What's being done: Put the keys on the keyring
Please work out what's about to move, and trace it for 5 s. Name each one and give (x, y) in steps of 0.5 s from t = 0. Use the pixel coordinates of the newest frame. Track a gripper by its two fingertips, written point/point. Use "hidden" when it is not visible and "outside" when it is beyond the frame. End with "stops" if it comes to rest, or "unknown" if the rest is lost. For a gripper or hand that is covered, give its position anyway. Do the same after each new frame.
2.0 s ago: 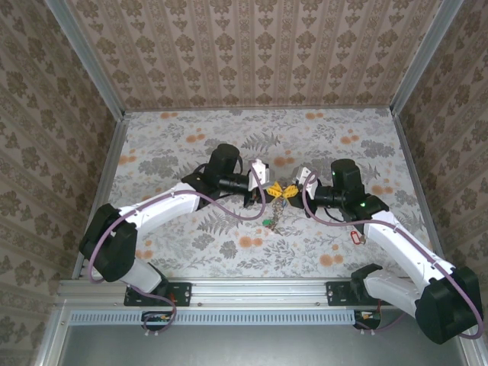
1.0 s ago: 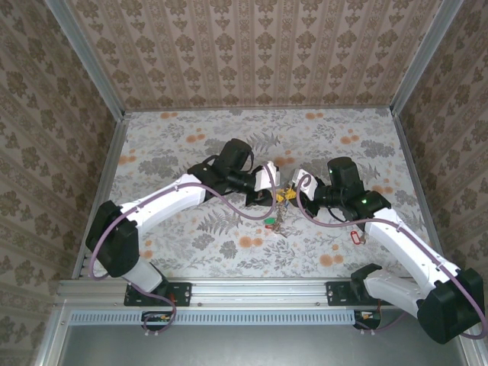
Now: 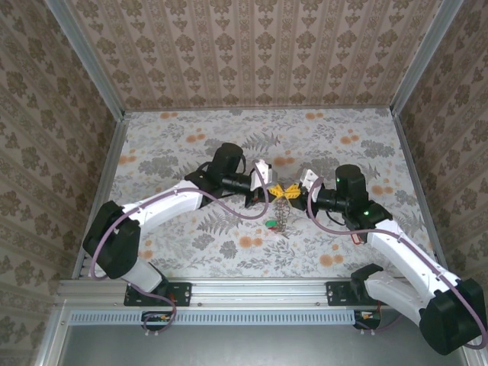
key with blue tag: (286, 198) (286, 200) (285, 201) (285, 202) (286, 202) (286, 201) (287, 198) (287, 191) stops
key with red tag: (276, 230) (273, 228) (271, 227) (268, 226) (271, 230) (273, 231) (273, 228) (274, 220) (278, 221) (282, 222) (279, 226)

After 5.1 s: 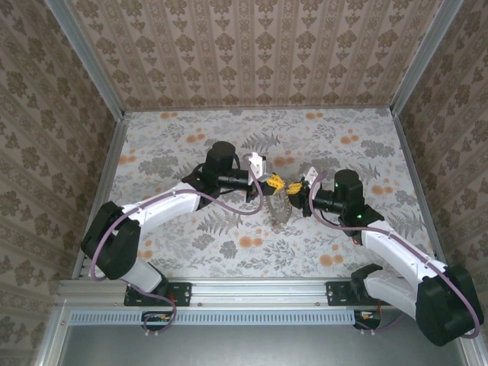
metal keyring disc: (279, 201) (277, 198) (276, 199) (272, 197) (264, 194) (260, 201) (268, 212) (274, 217) (277, 217) stops
key with blue tag: (287, 188) (287, 188) (278, 191) (268, 184) (258, 183) hidden hidden hidden hidden (301, 217) (300, 217)
key with green tag: (276, 223) (271, 220) (268, 219) (261, 214) (265, 215) (260, 214) (251, 218) (251, 223) (251, 224) (252, 224) hidden
key with red tag: (278, 226) (268, 223) (267, 221) (254, 214) (261, 217) (261, 222) (251, 226) (249, 229) stops
robot's left gripper: (283, 186)/(283, 186) (278, 185)/(278, 185) (277, 188)/(277, 188) (278, 187)/(278, 187) (272, 184)/(272, 184) (248, 183)/(248, 183) (281, 197)/(281, 197) (295, 203)/(295, 205) (288, 197)/(289, 204) (264, 202)/(269, 208) (270, 217)/(275, 220)
robot's right gripper: (283, 191)/(284, 190) (295, 188)/(299, 184) (288, 197)/(292, 190) (272, 194)/(275, 189) (285, 189)/(291, 181) (302, 185)/(314, 180) (318, 181)/(331, 180) (325, 186)/(338, 188) (312, 191)/(323, 193) (297, 202)/(307, 202) (286, 194)/(296, 195)

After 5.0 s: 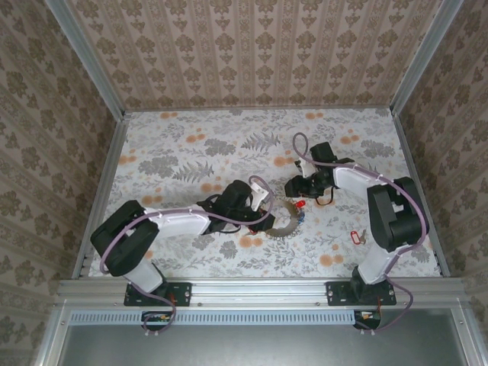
metal keyring disc: (280, 217) (280, 217) (277, 215) (273, 212) (271, 192) (269, 191) (268, 179) (267, 166) (267, 161) (266, 156) (266, 154)
key with blue tag: (300, 217) (300, 217) (298, 218) (293, 218) (292, 204) (291, 201) (291, 195) (291, 188) (290, 184) (289, 181) (289, 178)
key with green tag: hidden hidden hidden (249, 221) hidden hidden hidden (254, 165) stops
key with red tag: (252, 231) (252, 231) (251, 230) (249, 228) (252, 207) (250, 203) (248, 194) (246, 186) (243, 181) (241, 177) (240, 175)
robot's left gripper: (270, 218)/(275, 220) (269, 226)/(271, 227) (266, 222)/(268, 222) (261, 208)/(266, 210) (242, 197)/(250, 196) (249, 188)/(256, 186) (256, 176)/(257, 176) (252, 160)/(252, 160) (253, 153)/(254, 153) (251, 147)/(252, 148) (250, 147)/(251, 147)
robot's right gripper: (286, 194)/(296, 195) (286, 203)/(294, 204) (288, 206)/(291, 206) (289, 200)/(289, 200) (290, 185)/(290, 185) (288, 183)/(288, 183) (289, 175)/(289, 176) (309, 161)/(319, 159) (303, 187)/(310, 180) (291, 192)/(295, 187) (281, 188)/(285, 182)

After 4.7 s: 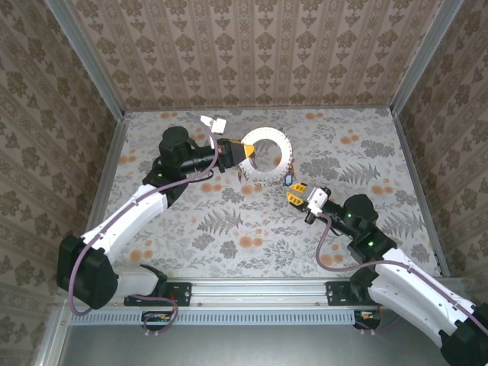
metal keyring disc: (266, 154) (265, 155) (265, 155) (265, 155) (265, 155) (265, 155) (264, 157) (264, 160) (266, 169) (277, 185) (286, 203)
key with green tag: (254, 161) (253, 161) (253, 162) (252, 162) (252, 162) (252, 162) (252, 164) (251, 167) (250, 177) (270, 200) (289, 227)
key with red tag: (240, 175) (240, 175) (239, 175) (239, 175) (239, 175) (239, 175) (240, 177) (241, 181) (245, 184) (268, 200) (293, 221)
robot's left gripper: (251, 147)/(252, 147) (250, 147)/(251, 148) (250, 148)/(251, 148) (251, 148)/(251, 149) (251, 148)/(251, 149) (251, 147)/(251, 148) (252, 148)/(252, 149) (248, 150)/(249, 150) (246, 168)/(250, 164) (246, 189)/(252, 184) (240, 185)/(247, 182)
robot's right gripper: (287, 192)/(290, 187) (281, 186)/(285, 181) (278, 186)/(281, 182) (277, 186)/(281, 181) (276, 185)/(280, 179) (278, 181)/(281, 177) (281, 178)/(282, 177) (283, 178)/(283, 178) (284, 177)/(284, 177) (288, 181)/(289, 181) (281, 193)/(281, 192)

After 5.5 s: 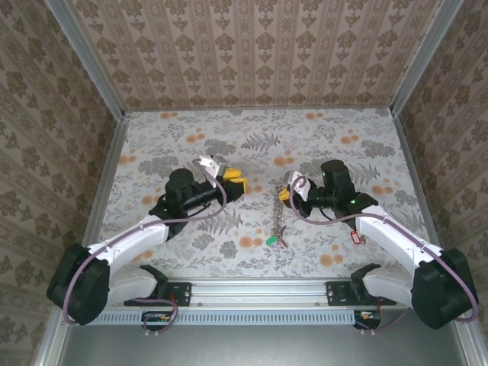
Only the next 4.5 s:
key with green tag: (272, 240) (267, 242) (262, 239) stops
key with red tag: (282, 239) (278, 242) (272, 241) (272, 238) (273, 242) stops
robot's left gripper: (240, 173)/(247, 180) (263, 192)/(264, 202) (269, 200)/(270, 208) (268, 194)/(270, 203) (271, 191)/(273, 200) (272, 194)/(273, 200) (274, 198)/(274, 198) (274, 199)/(274, 199) (273, 196)/(273, 197) (275, 193)/(276, 201)

